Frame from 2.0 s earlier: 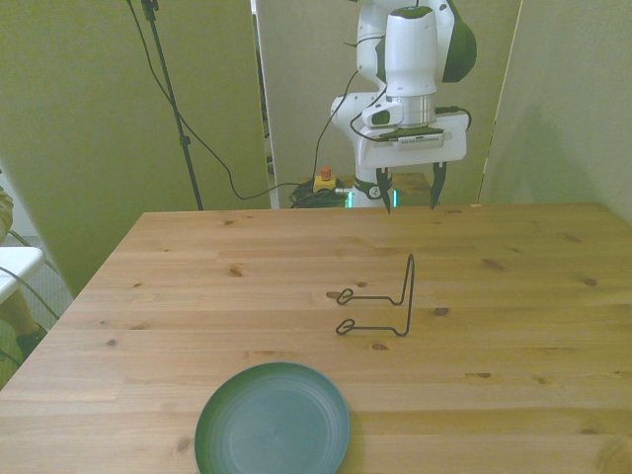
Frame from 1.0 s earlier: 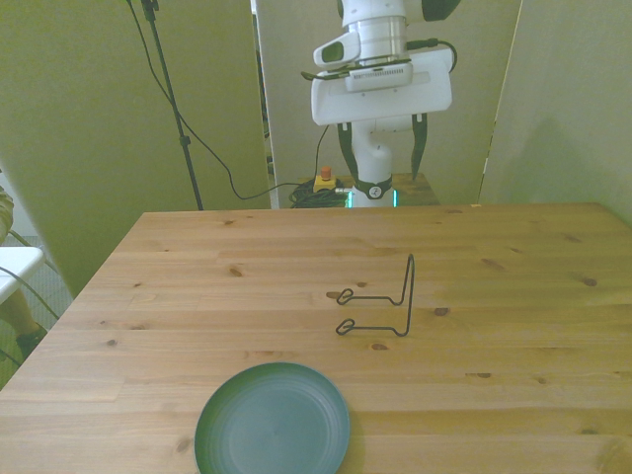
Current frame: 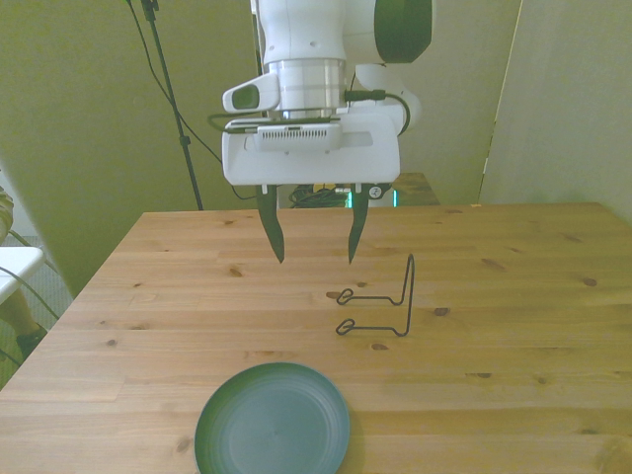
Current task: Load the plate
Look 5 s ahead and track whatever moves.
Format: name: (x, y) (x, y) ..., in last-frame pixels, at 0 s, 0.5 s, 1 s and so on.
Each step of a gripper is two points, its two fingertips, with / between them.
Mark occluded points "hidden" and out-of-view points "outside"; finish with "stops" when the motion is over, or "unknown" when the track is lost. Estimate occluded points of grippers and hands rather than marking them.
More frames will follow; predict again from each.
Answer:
green plate: (273, 431) (273, 431) (273, 431) (273, 431) (273, 431) (273, 431) (273, 431) (273, 431) (270, 431) (256, 429) (250, 414)
robot gripper: (281, 263)/(350, 264) (263, 315)/(333, 318) (272, 362)/(341, 366) (285, 396)/(353, 400) (303, 409)/(370, 413) (314, 419)/(381, 422) (311, 423)/(377, 429) (301, 424)/(367, 437) (299, 424)/(349, 437) (307, 425)/(330, 433) (314, 426)/(319, 428)

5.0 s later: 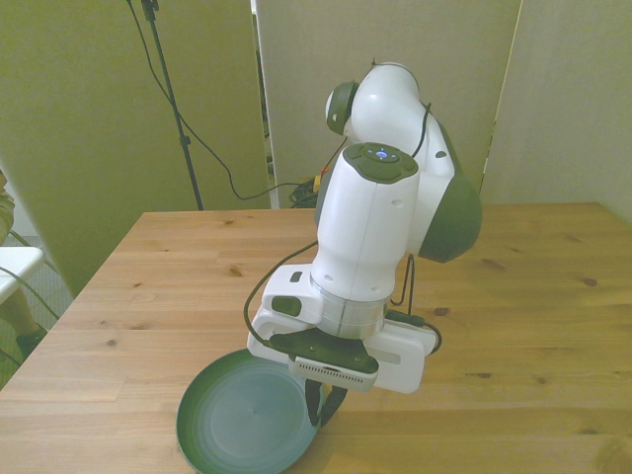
green plate: (250, 414) (256, 403) (284, 341) (316, 261) (344, 243) (359, 231) (362, 232) (371, 235) (379, 238) (381, 240) (386, 251)
robot gripper: (314, 426)/(319, 428) (321, 396)/(325, 398) (341, 303)/(346, 304) (353, 213)/(357, 213) (376, 197)/(380, 197) (383, 178)/(388, 178) (384, 180)/(388, 179) (390, 181)/(394, 180) (395, 183)/(399, 180) (397, 184)/(401, 181) (402, 196)/(406, 193)

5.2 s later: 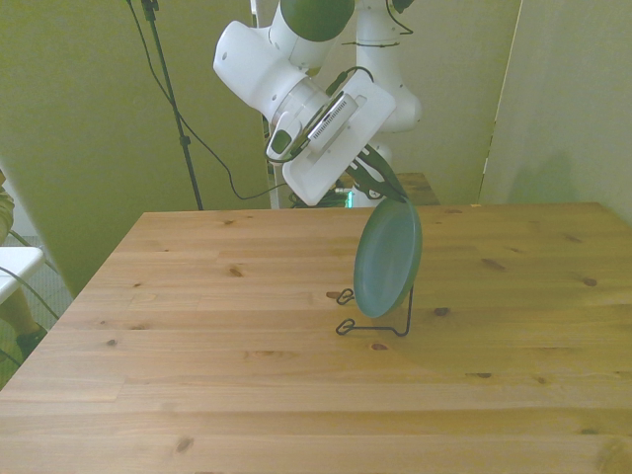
green plate: (388, 257) (395, 265) (388, 260) (380, 255) (375, 253) (377, 258) (379, 263) (383, 260) (387, 256) (392, 256) (397, 260)
robot gripper: (405, 201)/(409, 199) (414, 209)/(417, 206) (405, 204)/(409, 201) (397, 199)/(400, 196) (391, 197)/(395, 194) (394, 202)/(398, 199) (398, 208)/(401, 205) (401, 205)/(404, 202) (404, 200)/(408, 197) (408, 201)/(412, 198) (414, 204)/(417, 201)

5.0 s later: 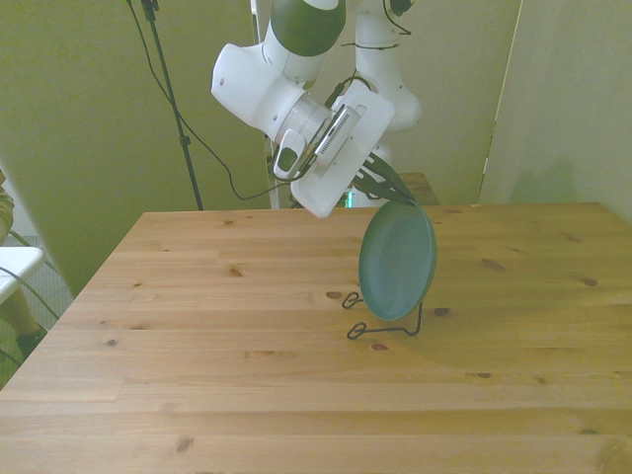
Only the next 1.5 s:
green plate: (397, 260) (397, 265) (396, 270) (394, 275)
robot gripper: (414, 204)/(417, 201) (414, 210)/(417, 207) (413, 216)/(416, 213) (410, 221)/(419, 210)

